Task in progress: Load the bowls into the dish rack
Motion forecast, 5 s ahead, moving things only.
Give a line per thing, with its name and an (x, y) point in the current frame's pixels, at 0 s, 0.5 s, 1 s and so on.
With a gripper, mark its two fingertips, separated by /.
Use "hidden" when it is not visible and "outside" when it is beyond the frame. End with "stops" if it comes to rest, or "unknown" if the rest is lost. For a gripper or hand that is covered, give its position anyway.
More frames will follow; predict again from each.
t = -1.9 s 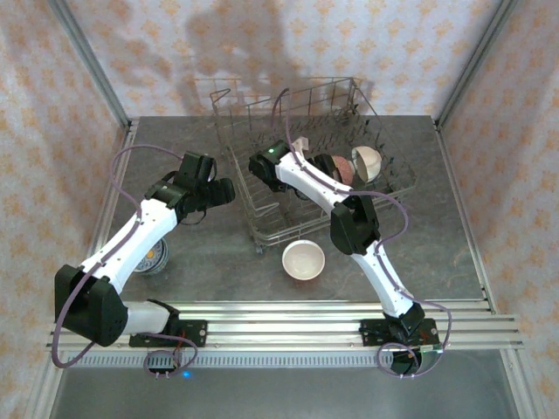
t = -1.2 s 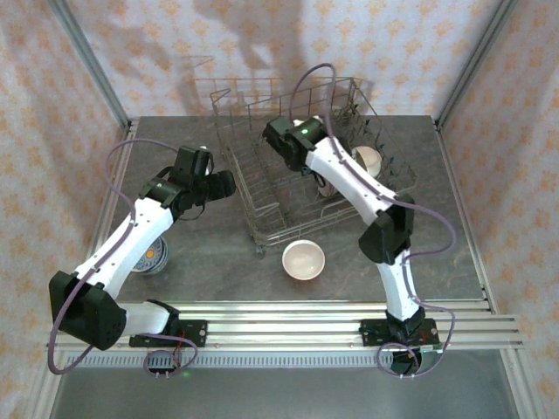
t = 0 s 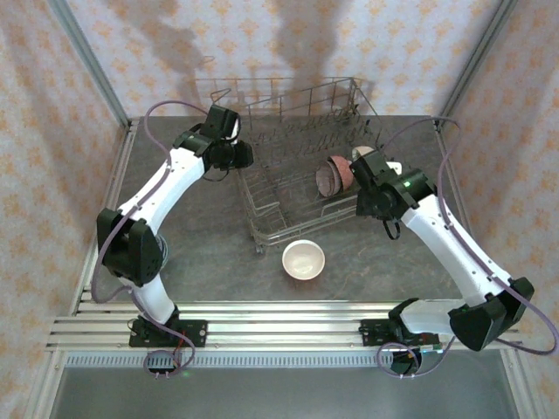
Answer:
wire dish rack: (308, 164) (315, 160) (320, 155) (320, 155) (320, 155) (320, 155) (320, 155) (320, 155) (320, 155) (321, 155) (324, 156)
orange bowl with white inside: (303, 260) (303, 260) (303, 260) (303, 260) (303, 260) (304, 259) (303, 260) (302, 241) (302, 215) (310, 179) (326, 151)
cream bowl: (367, 163) (370, 162) (373, 163) (373, 163) (373, 163) (373, 163) (373, 163) (373, 163) (373, 163) (374, 163) (378, 163)
robot's left gripper: (240, 159)/(249, 158) (240, 145)/(247, 144) (240, 128)/(254, 126) (228, 131)/(252, 129) (216, 143)/(242, 140) (206, 150)/(233, 148) (198, 159)/(225, 157) (181, 175)/(207, 169) (188, 181)/(212, 175) (200, 192)/(223, 187) (217, 196)/(240, 193)
robot's right gripper: (369, 206)/(397, 208) (363, 229)/(386, 234) (341, 234)/(361, 239) (324, 244)/(341, 246) (317, 255)/(331, 256) (321, 259)/(330, 259) (323, 258)/(323, 258) (324, 238)/(324, 238) (322, 221)/(322, 221) (334, 163)/(334, 163) (347, 138)/(347, 138)

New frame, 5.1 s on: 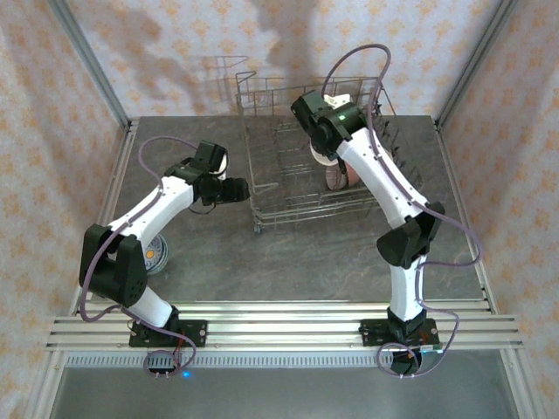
wire dish rack: (325, 156) (332, 158) (339, 159) (339, 159) (339, 159) (339, 159) (339, 159) (339, 159) (335, 160) (331, 160) (328, 161)
orange bowl with white inside: (329, 146) (344, 149) (359, 152) (356, 150) (353, 151) (351, 153) (350, 156) (348, 158) (344, 160) (338, 162) (334, 165)
cream bowl: (379, 163) (386, 164) (394, 164) (394, 164) (394, 164) (394, 164) (394, 164) (394, 164) (391, 164) (387, 165) (383, 166)
pink patterned bowl: (351, 169) (359, 169) (367, 169) (367, 169) (367, 169) (367, 169) (367, 169) (367, 169) (364, 170) (360, 171) (356, 172)
dark striped bowl: (337, 174) (345, 174) (354, 175) hidden hidden hidden hidden (354, 175) (351, 175) (348, 175) (345, 176)
robot's left gripper: (222, 198)/(244, 194) (242, 205)/(264, 202) (240, 203)/(263, 200) (222, 199)/(246, 195) (226, 203)/(249, 199) (234, 207)/(256, 204) stops
robot's right gripper: (351, 139)/(351, 139) (364, 140)/(364, 140) (365, 145)/(365, 145) (362, 146)/(362, 146) (360, 145)/(360, 145) (352, 146)/(352, 146) (348, 149)/(348, 149) (347, 152)/(347, 152) (344, 157)/(348, 153) (337, 159)/(342, 154) (330, 163)/(336, 158)

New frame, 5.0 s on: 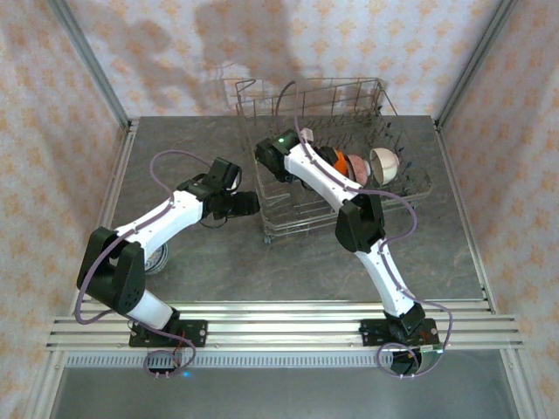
orange bowl with white inside: (334, 165) (332, 168) (332, 176) stops
robot's left gripper: (232, 210)/(255, 206) (232, 210)/(254, 206) (232, 210)/(254, 206) (229, 206)/(252, 201) (197, 197)/(222, 189) (178, 207)/(205, 198) (173, 211)/(201, 202) (167, 212)/(195, 203) (155, 214)/(183, 204) (138, 229)/(165, 216) (149, 244)/(166, 235)
robot's right gripper: (330, 163)/(336, 158) (326, 166)/(334, 160) (325, 173)/(332, 167) (326, 173)/(338, 166) (328, 176)/(345, 167) (328, 179)/(346, 171) (326, 180)/(347, 174) (326, 175)/(346, 172) (320, 173)/(342, 171) (314, 169)/(337, 164) (321, 168)/(345, 162)

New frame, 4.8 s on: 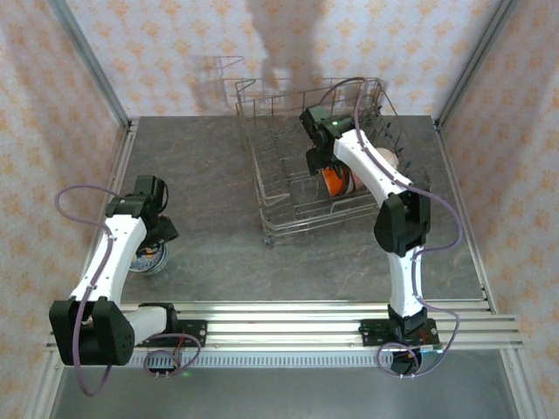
blue patterned bowl with yellow centre: (145, 251) (145, 251) (145, 251) (144, 247) (144, 240) (143, 234) (162, 209) (177, 191) (183, 184) (187, 179) (191, 170)
robot's left gripper: (145, 247)/(166, 237) (154, 241)/(165, 235) (160, 240)/(163, 238) (159, 238)/(159, 238) (156, 236)/(156, 236) (149, 216)/(149, 216) (167, 191)/(167, 191) (174, 172)/(174, 171) (183, 166)/(183, 166) (186, 161)/(186, 160) (188, 154)/(188, 154)
robot's right gripper: (320, 169)/(344, 162) (321, 168)/(345, 162) (317, 162)/(342, 156) (316, 162)/(340, 156) (313, 162)/(338, 156) (307, 152)/(332, 146) (242, 157)/(266, 146) (200, 208)/(219, 193) (193, 194)/(210, 183) (196, 187)/(211, 180) (205, 174)/(209, 172)

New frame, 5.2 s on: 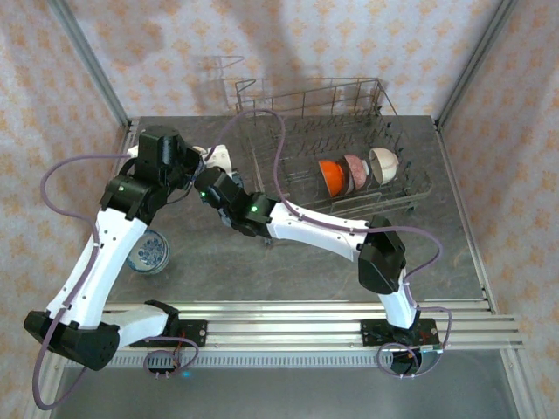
blue patterned bowl with yellow centre: (193, 167) (210, 154) (243, 129) (303, 123) (323, 131) (321, 143) (318, 155) (317, 163) (322, 168) (321, 170) (318, 175)
robot's left gripper: (191, 152)/(191, 152) (183, 155)/(196, 134) (171, 130)/(195, 113) (179, 148)/(205, 140) (205, 187)/(227, 182) (226, 200)/(245, 198) (234, 204)/(253, 202) (239, 206)/(257, 203) (249, 215)/(268, 213) (248, 213)/(266, 212) (242, 209)/(261, 207)
robot's right gripper: (211, 170)/(214, 169) (230, 159)/(231, 158) (261, 145)/(262, 145) (326, 123)/(326, 123) (341, 133)/(341, 133) (330, 149)/(330, 149) (328, 161)/(328, 161) (327, 168)/(327, 168) (333, 173)/(333, 173) (330, 175)/(332, 175) (320, 177)/(334, 178)

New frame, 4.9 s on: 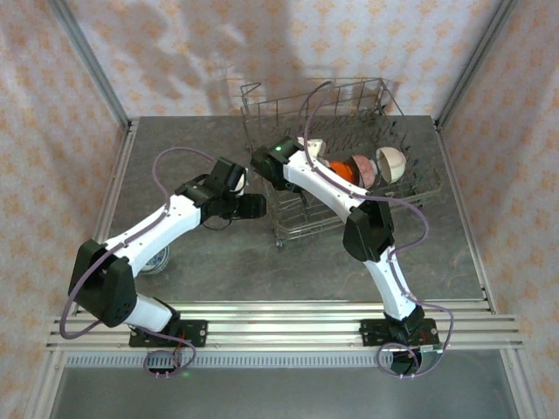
blue patterned bowl with yellow centre: (318, 174) (316, 180) (314, 185) (314, 185) (314, 185) (314, 185) (314, 185) (314, 185) (314, 185) (314, 185) hidden
blue and white floral bowl: (148, 251) (148, 251) (148, 251) (148, 251) (148, 251) (148, 251) (148, 251) (149, 251) (149, 239) (163, 209) (183, 188)
robot's left gripper: (244, 210)/(263, 209) (226, 206)/(246, 202) (188, 209)/(213, 201) (146, 231)/(171, 216) (145, 246)/(164, 235) (154, 243)/(165, 236) (160, 238)/(163, 237) (161, 237)/(162, 237) (154, 226)/(154, 225) (165, 192)/(166, 192) (187, 164)/(187, 164)
robot's right gripper: (321, 177)/(333, 178) (314, 180)/(332, 177) (307, 180)/(332, 173) (311, 172)/(340, 165) (318, 181)/(347, 175) (319, 181)/(347, 175) (317, 182)/(345, 175) (312, 172)/(340, 165) (308, 163)/(336, 156) (271, 158)/(297, 149) (216, 189)/(236, 177)

